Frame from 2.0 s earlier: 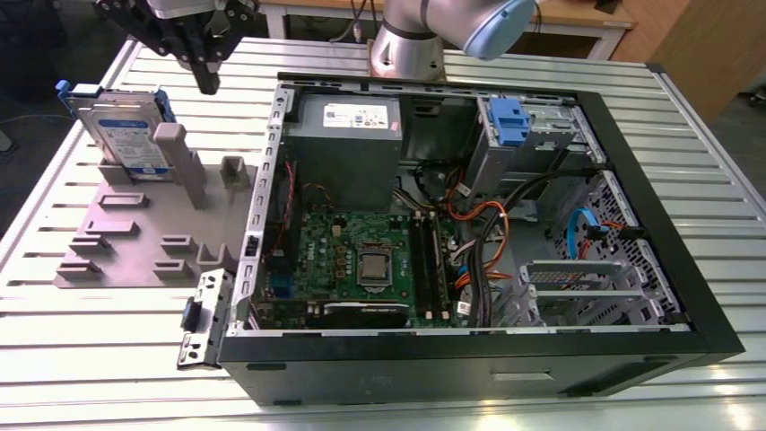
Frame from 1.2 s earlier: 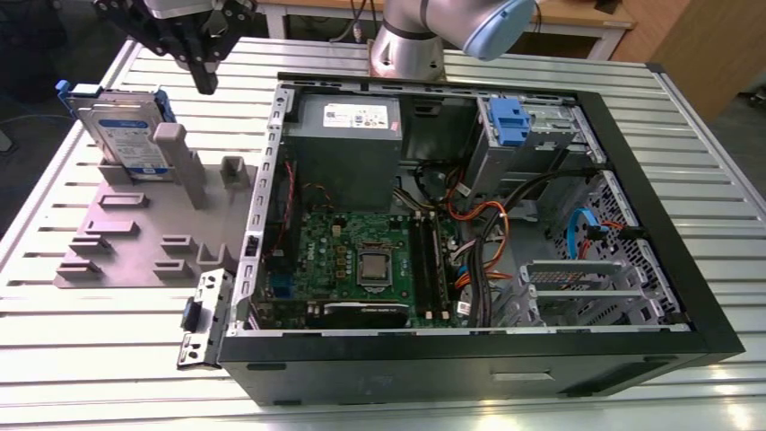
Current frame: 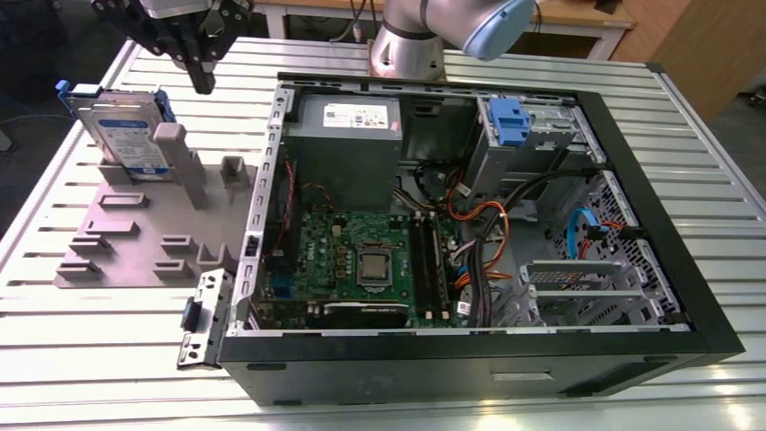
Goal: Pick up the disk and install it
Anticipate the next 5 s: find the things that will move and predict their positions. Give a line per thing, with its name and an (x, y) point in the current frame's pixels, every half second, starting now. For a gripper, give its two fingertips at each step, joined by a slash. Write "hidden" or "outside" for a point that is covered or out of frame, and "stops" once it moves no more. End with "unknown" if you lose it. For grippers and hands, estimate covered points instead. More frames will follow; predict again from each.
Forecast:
black robot gripper: (200, 93)/(209, 92) (198, 93)/(207, 92) (196, 92)/(205, 92) (194, 92)/(203, 92) (191, 92)/(201, 92) (188, 92)/(198, 91) (186, 92)/(195, 91) (183, 92)/(193, 91) (180, 92)/(190, 91) (177, 92)/(186, 91) (174, 91)/(183, 91)

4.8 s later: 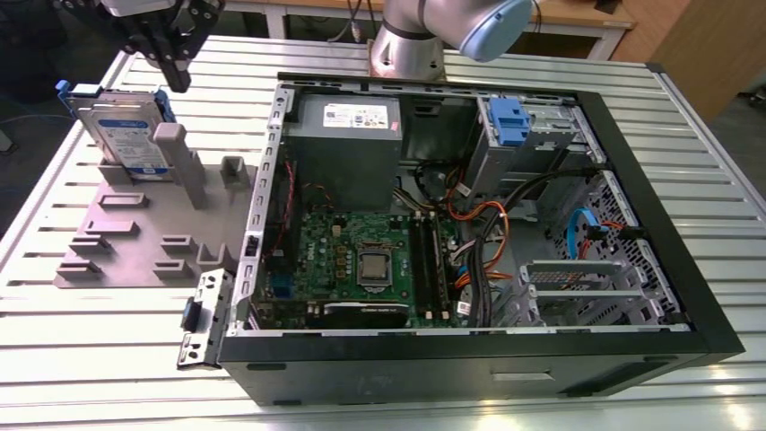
black robot gripper: (175, 91)/(184, 91) (172, 91)/(182, 91) (170, 91)/(180, 91) (168, 91)/(178, 91) (165, 91)/(175, 91) (163, 91)/(172, 91) (160, 91)/(170, 91) (158, 91)/(168, 91) (155, 91)/(165, 91) stops

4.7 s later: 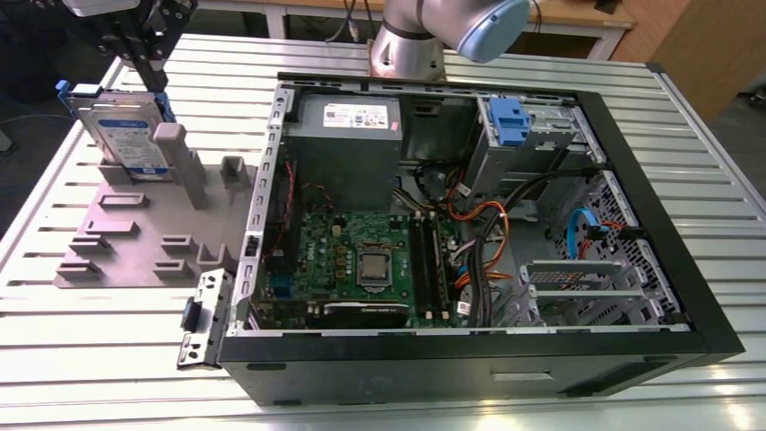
black robot gripper: (152, 91)/(162, 91) (150, 91)/(159, 91) (148, 91)/(157, 91) (145, 91)/(155, 91) (143, 91)/(153, 91) (141, 91)/(150, 91) (138, 91)/(148, 91) (136, 91)/(145, 91) (134, 91)/(144, 90) (133, 88)/(142, 88) (130, 86)/(140, 86)

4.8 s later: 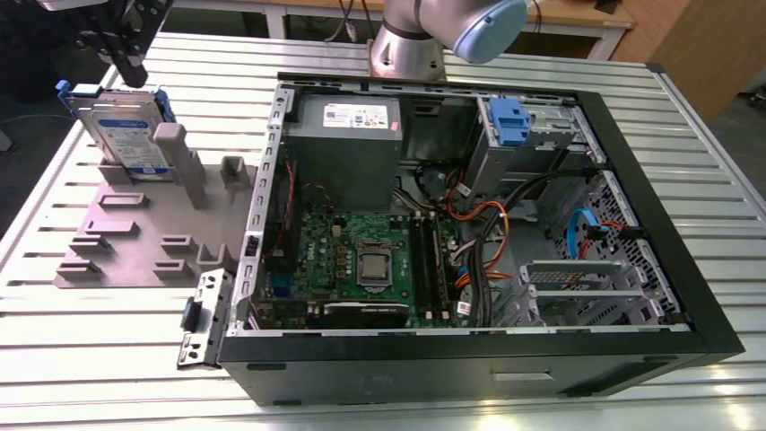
black robot gripper: (132, 86)/(141, 86) (129, 85)/(138, 85) (126, 84)/(135, 84) (124, 84)/(134, 84) (124, 84)/(133, 84) (123, 84)/(133, 84) (117, 82)/(127, 82) (109, 78)/(119, 78) (99, 74)/(109, 74) (87, 72)/(97, 72) (79, 72)/(89, 72)

